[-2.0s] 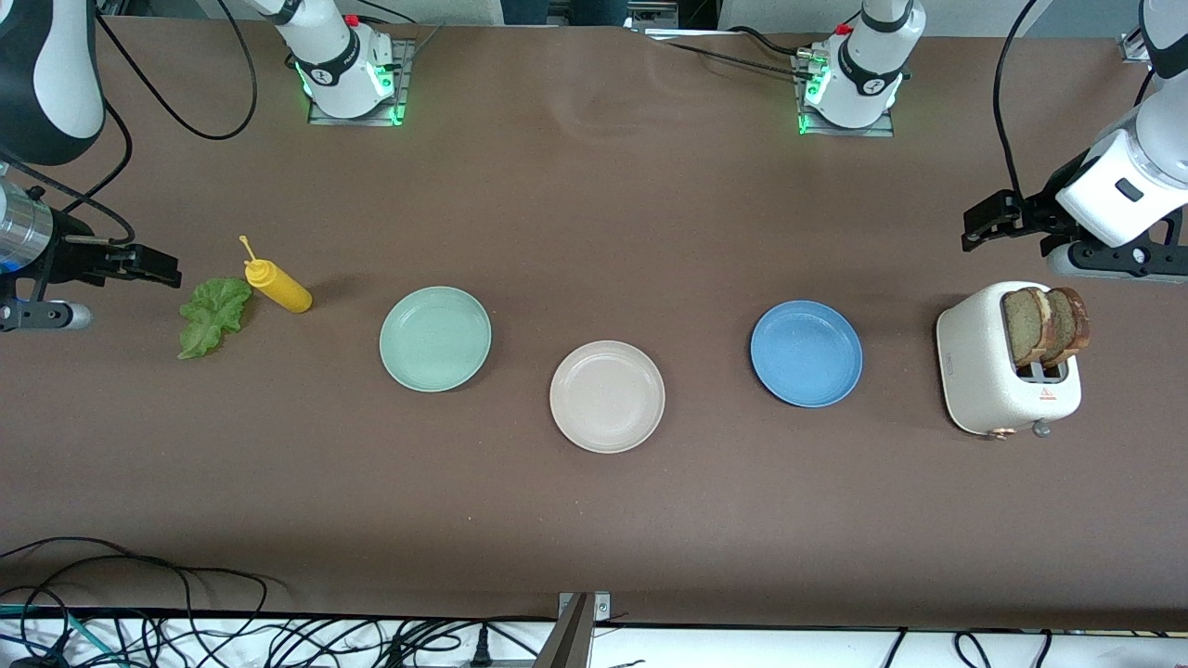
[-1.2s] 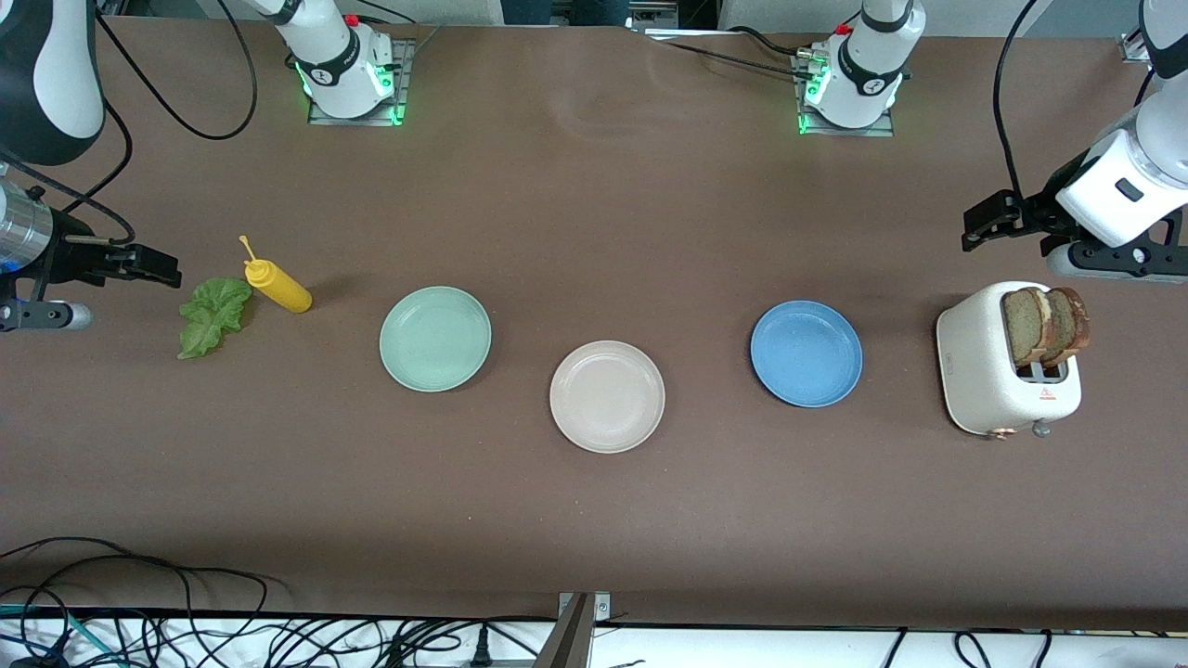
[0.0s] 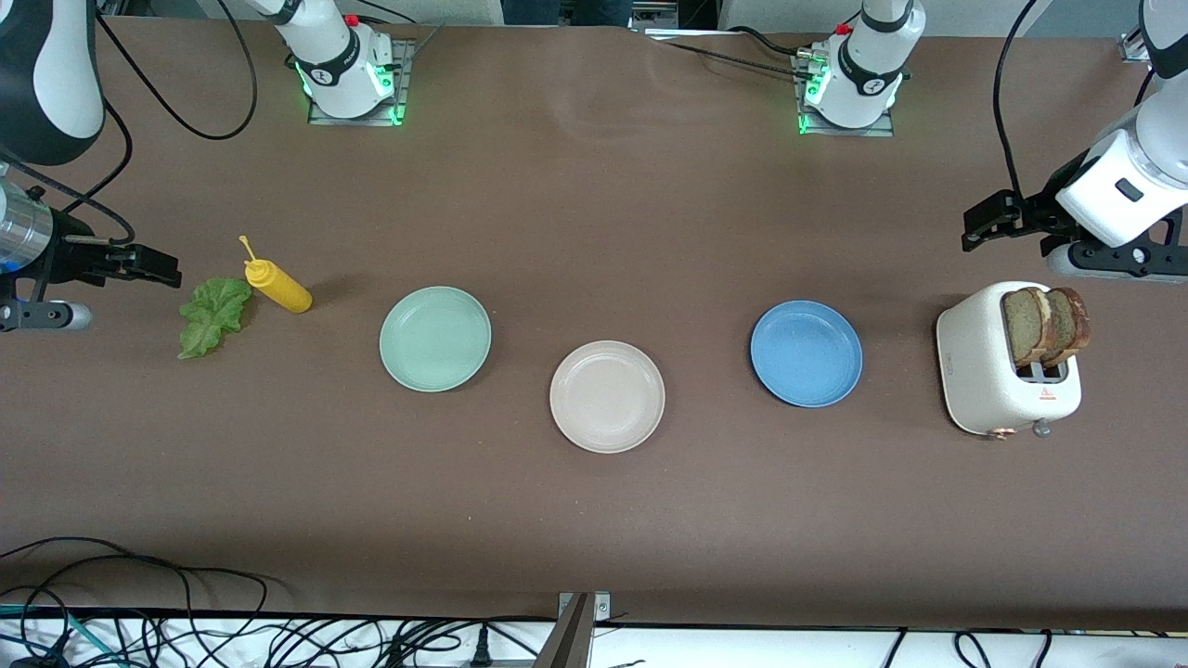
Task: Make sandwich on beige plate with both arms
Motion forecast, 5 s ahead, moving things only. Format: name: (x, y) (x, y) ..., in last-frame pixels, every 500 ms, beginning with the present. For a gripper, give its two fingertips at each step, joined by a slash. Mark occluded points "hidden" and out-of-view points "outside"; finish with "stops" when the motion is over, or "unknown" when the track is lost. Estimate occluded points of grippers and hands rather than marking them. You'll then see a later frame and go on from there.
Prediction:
robot's left gripper: (966, 243)/(1039, 249) (966, 243)/(1039, 249) (969, 245)/(1041, 249) (971, 245)/(1043, 250) (985, 262)/(1055, 263) (1040, 300)/(1114, 300) (1025, 327)/(1092, 328) (1009, 328)/(1072, 328) (1003, 319)/(1050, 319) (1023, 320)/(1032, 320) (1036, 320)/(1041, 320)

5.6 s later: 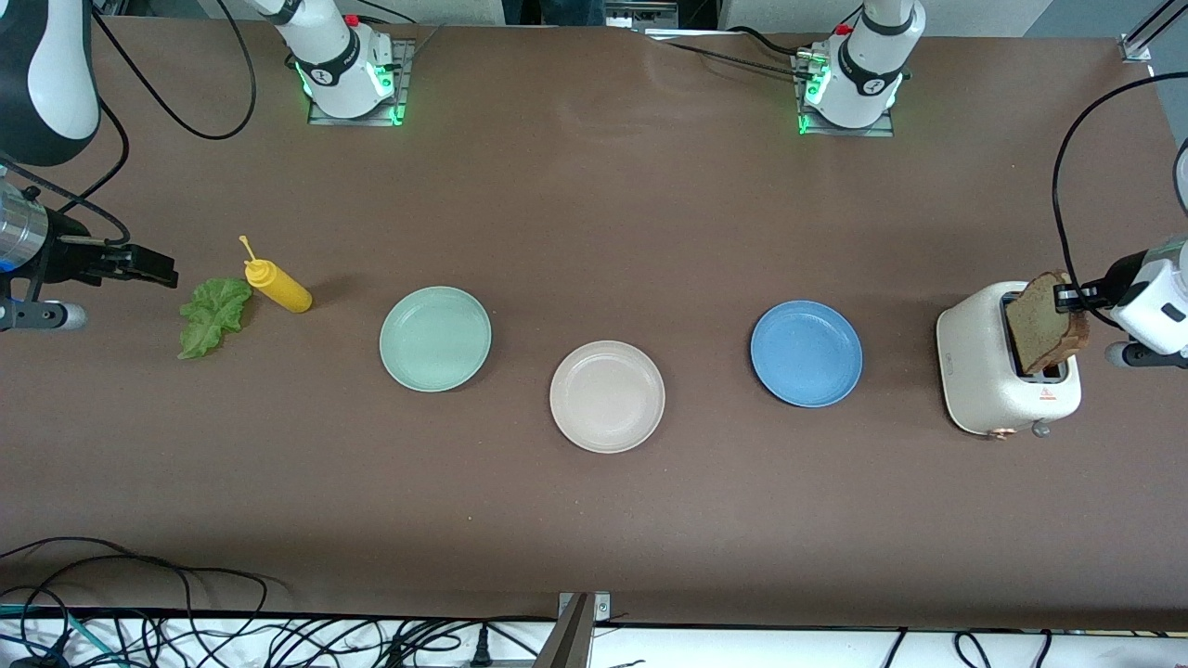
slice of bread: (1041, 323) (987, 325) (910, 335) (798, 356) (715, 371) (674, 377) (633, 383) (610, 388) (613, 391) stops
robot's left gripper: (1059, 305)/(1066, 304) (1024, 304)/(1030, 304) (920, 307)/(926, 307) (811, 329)/(816, 330) (705, 360)/(709, 360) (638, 365)/(641, 365) (624, 366)/(628, 368) (629, 371)/(646, 383) (658, 373)/(687, 392) (709, 365)/(751, 382) (798, 330)/(857, 348)
robot's right gripper: (101, 279)/(170, 281) (102, 279)/(171, 281) (102, 279)/(171, 281) (103, 280)/(172, 281) (103, 280)/(172, 281) (103, 280)/(172, 281) (103, 280)/(171, 281) (103, 280)/(171, 281) (102, 279)/(170, 281) (95, 281)/(163, 285) (137, 313)/(197, 318)

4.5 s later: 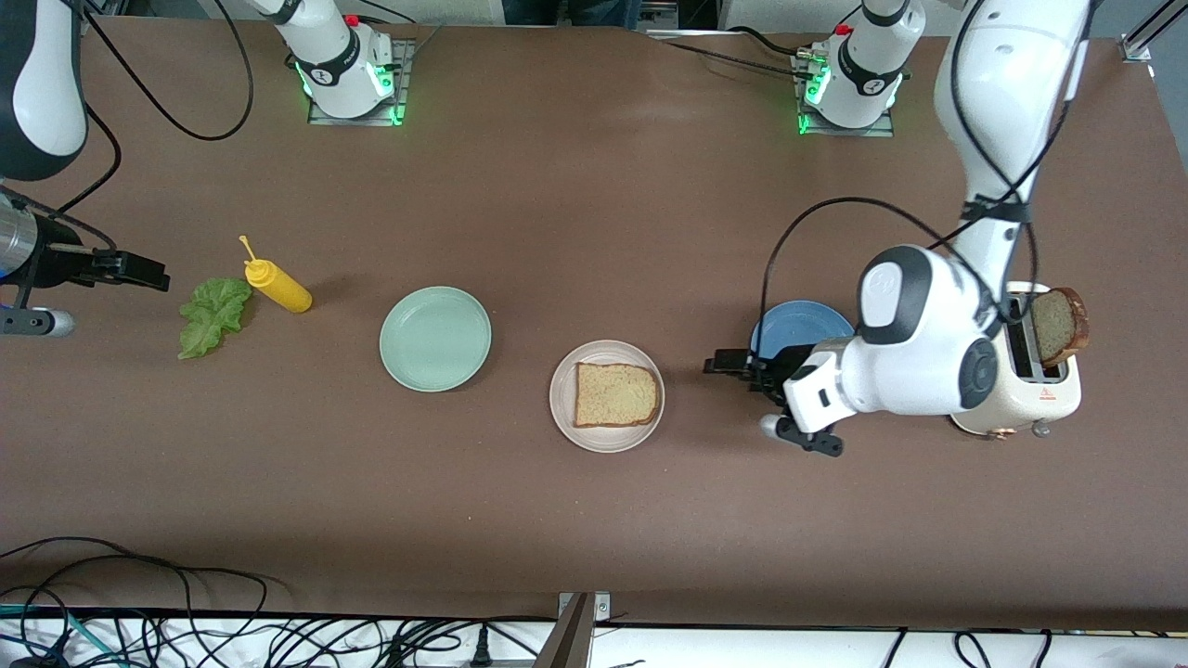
green lettuce leaf: (213, 315) (213, 315) (213, 315) (213, 315) (213, 315) (213, 315) (213, 315) (213, 314) (209, 310) (196, 311) (172, 312)
robot's left gripper: (709, 365)/(751, 382) (798, 330)/(857, 348) (922, 278)/(993, 288) (953, 239)/(1027, 246) stops
robot's right gripper: (95, 281)/(163, 285) (137, 313)/(197, 318) (163, 315)/(218, 320) (176, 312)/(226, 315) (184, 310)/(234, 312) (187, 307)/(236, 309) (189, 307)/(236, 308) (190, 304)/(237, 306) (203, 303)/(230, 304) (210, 305)/(217, 306) (185, 310)/(191, 310)

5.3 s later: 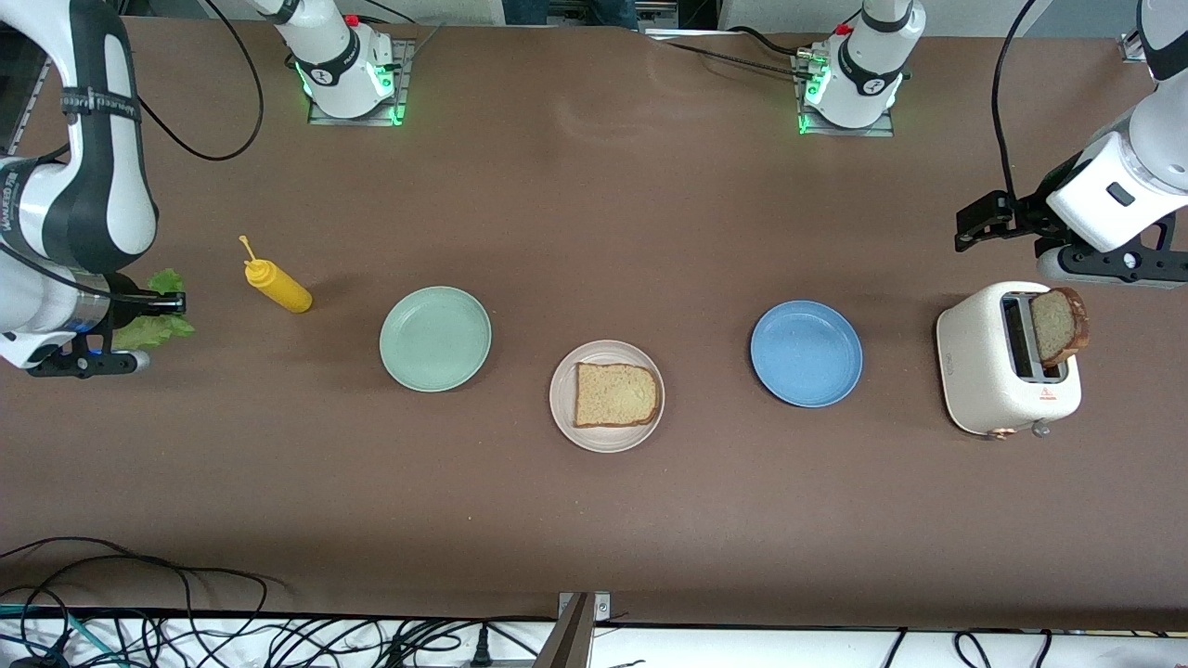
green lettuce leaf: (152, 312) (317, 325) (482, 337) (585, 354) (595, 378) (603, 390) (606, 405) (616, 420) stops
robot's right gripper: (175, 308)/(181, 308) (320, 302)/(326, 303) (527, 311)/(532, 315) (609, 365)/(613, 369) (605, 402)/(608, 406) (618, 396)/(621, 400) (612, 388)/(626, 409) (605, 380)/(629, 415) (554, 382)/(584, 422) (364, 352)/(418, 379) (153, 330)/(219, 334)

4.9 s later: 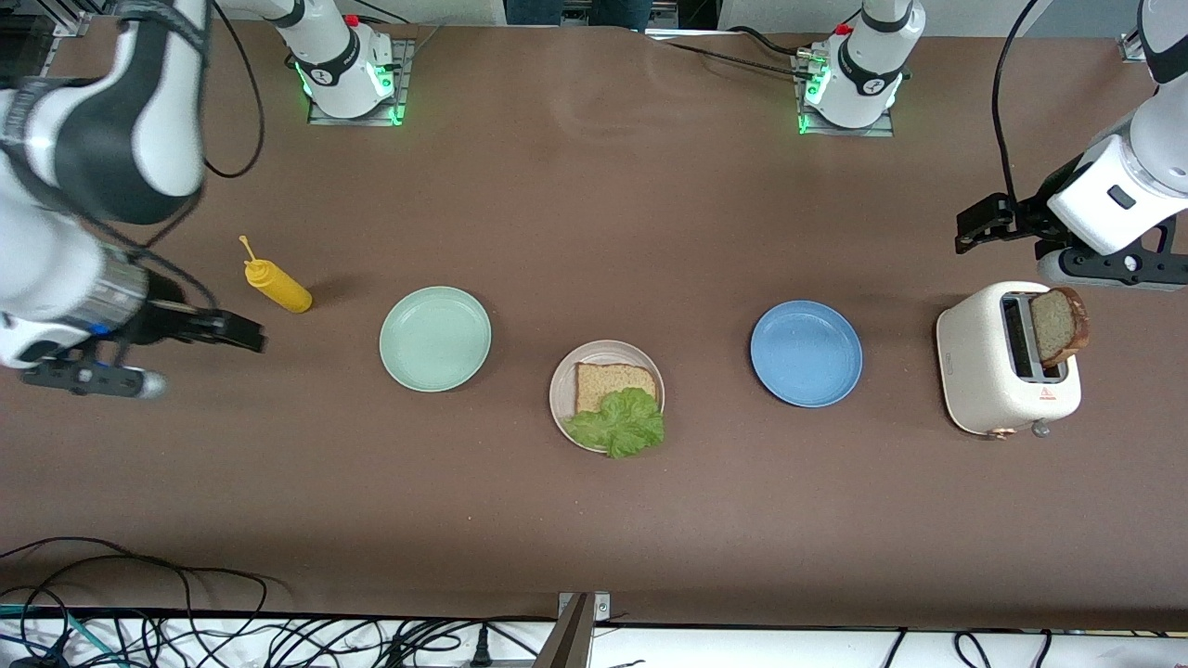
robot's left gripper: (960, 245)/(1033, 252) (964, 246)/(1038, 252) (964, 247)/(1038, 252) (964, 247)/(1038, 253) (964, 247)/(1037, 253) (967, 248)/(1040, 253) (993, 261)/(1064, 261) (1037, 287)/(1108, 284) (1047, 295)/(1119, 294) (1018, 295)/(1091, 296) (1019, 293)/(1091, 294)
robot's right gripper: (189, 335)/(253, 343) (98, 306)/(161, 302) (96, 320)/(163, 312) (95, 345)/(167, 337) (95, 351)/(168, 343) (95, 351)/(168, 343) (96, 353)/(169, 345) (96, 360)/(170, 353) (96, 360)/(169, 360) (125, 342)/(189, 350) (133, 318)/(194, 324)

